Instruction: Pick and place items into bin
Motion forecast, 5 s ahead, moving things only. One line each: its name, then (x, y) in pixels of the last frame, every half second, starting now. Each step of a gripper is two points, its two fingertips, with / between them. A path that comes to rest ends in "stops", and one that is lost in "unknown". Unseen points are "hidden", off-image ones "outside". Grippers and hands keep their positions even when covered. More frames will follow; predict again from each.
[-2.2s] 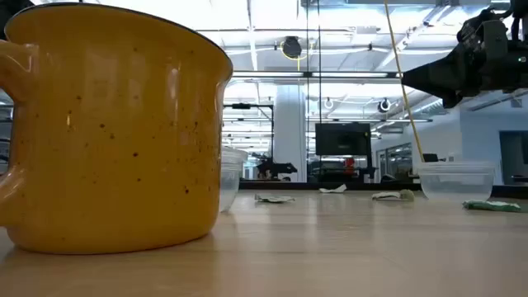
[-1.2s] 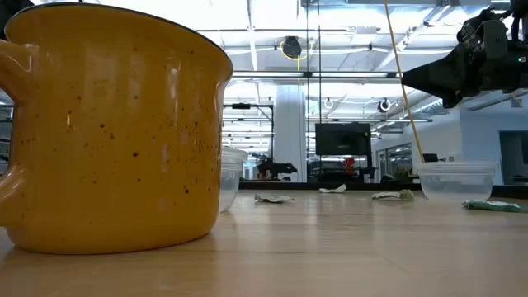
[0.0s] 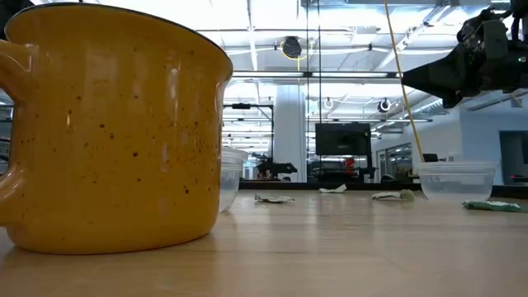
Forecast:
robot's left gripper: (144, 81)/(141, 76) (144, 80)/(141, 76) (144, 81)/(141, 76) (145, 81)/(142, 76) (149, 85)/(148, 81) (150, 85)/(149, 81) (147, 100)/(145, 95) (153, 109)/(153, 104) (156, 119)/(157, 115) (167, 112)/(169, 108) (175, 120)/(177, 117)
robot's right gripper: (407, 79)/(406, 83) (407, 79)/(406, 83) (407, 80)/(406, 83) (407, 79)/(406, 83) (407, 80)/(406, 83) (407, 79)/(406, 83) (407, 79)/(406, 83) (407, 78)/(405, 82) (404, 64)/(405, 68) (370, 61)/(372, 61) (345, 145)/(348, 145)

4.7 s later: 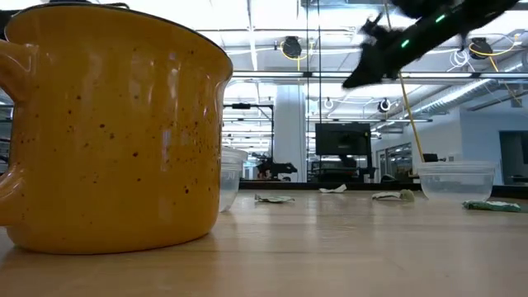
crumpled white wrapper: (333, 190) (333, 190) (333, 190) (333, 190) (333, 190) (339, 179) (353, 153) (367, 126) (389, 124) (423, 159) (450, 187)
robot's left gripper: (174, 108)/(176, 104) (175, 126)/(177, 123) (178, 124)/(180, 121) (180, 118)/(182, 115) (182, 115)/(184, 112) (182, 116)/(184, 113) (181, 117)/(183, 114) (181, 117)/(183, 114) (181, 118)/(183, 115) (181, 118)/(183, 114) (183, 113)/(185, 109)
robot's right gripper: (346, 88)/(348, 89) (349, 162)/(352, 162) (342, 164)/(349, 165) (343, 170)/(352, 172) (341, 168)/(349, 171) (340, 179)/(348, 181) (346, 183)/(346, 183) (337, 131)/(337, 131) (433, 128)/(433, 128) (466, 156)/(466, 156) (461, 165)/(463, 166)

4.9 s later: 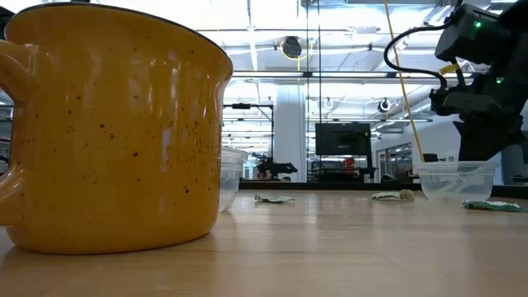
robot's left gripper: (182, 114)/(184, 111) (184, 111)/(186, 107) (186, 104)/(188, 101) (187, 125)/(189, 121) (191, 169)/(194, 165) (211, 170)/(218, 163) (211, 185)/(220, 178) (211, 188)/(214, 185) (226, 162)/(227, 161) (196, 109)/(195, 108) (192, 133)/(191, 132)
robot's right gripper: (461, 165)/(462, 166) (458, 160)/(461, 162) (422, 120)/(422, 123) (371, 59)/(373, 61) (369, 52)/(371, 54) (362, 49)/(363, 51) (338, 103)/(340, 104) (334, 103)/(336, 104) (334, 101)/(336, 102) (334, 102)/(336, 103) (333, 95)/(335, 96)

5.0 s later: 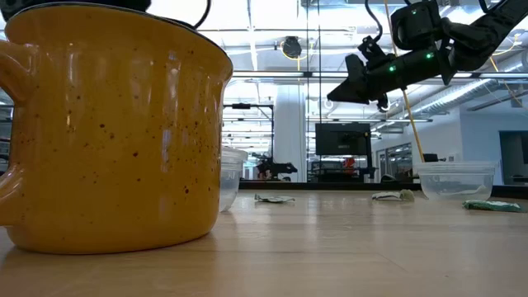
robot's left gripper: (192, 133)/(191, 132) (208, 132)/(203, 129) (157, 90)/(149, 84) (40, 142)/(30, 135) (0, 195)/outside outside outside outside outside (97, 129)/(97, 129) (178, 107)/(178, 107)

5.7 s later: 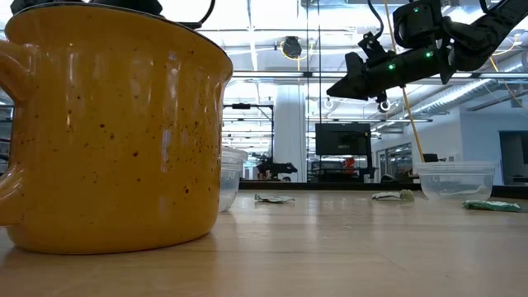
pale green wrapper: (394, 196) (394, 196) (394, 196) (394, 196) (394, 196) (394, 196) (394, 196) (398, 176) (404, 152) (419, 151) (438, 166)
robot's left gripper: (210, 120)/(209, 119) (210, 120)/(207, 117) (233, 100)/(229, 97) (237, 110)/(237, 110) (238, 110)/(239, 109) (236, 114)/(236, 113) stops
robot's right gripper: (332, 90)/(334, 91) (331, 93)/(332, 94) (324, 96)/(326, 100) (344, 129)/(343, 129) (391, 164)/(386, 163) (404, 185)/(396, 179) (407, 186)/(399, 180) (403, 183)/(403, 183) (381, 141)/(381, 141) (451, 123)/(451, 123) (463, 142)/(463, 141)

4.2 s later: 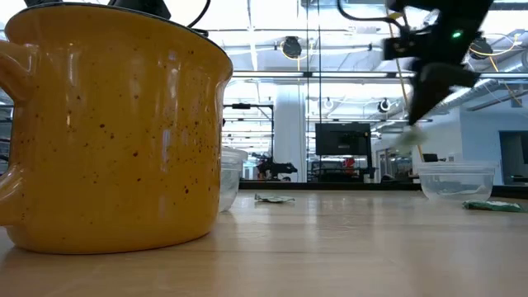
pale green wrapper: (407, 142) (426, 157) (446, 172) (458, 181) stops
robot's left gripper: (234, 118)/(235, 116) (234, 118)/(234, 116) (234, 118)/(234, 116) (235, 116)/(235, 114) (198, 134)/(197, 132) (95, 153)/(88, 144) (96, 191)/(87, 188) (96, 202)/(89, 202) (140, 132)/(140, 132) (194, 95)/(193, 95) (210, 130)/(205, 127)
robot's right gripper: (410, 120)/(410, 120) (446, 128)/(446, 128) (454, 141)/(453, 140) (346, 95)/(345, 96) (313, 136)/(311, 138) (288, 116)/(289, 117) (289, 122)/(291, 122) (290, 123)/(291, 122) (289, 122)/(291, 121) stops

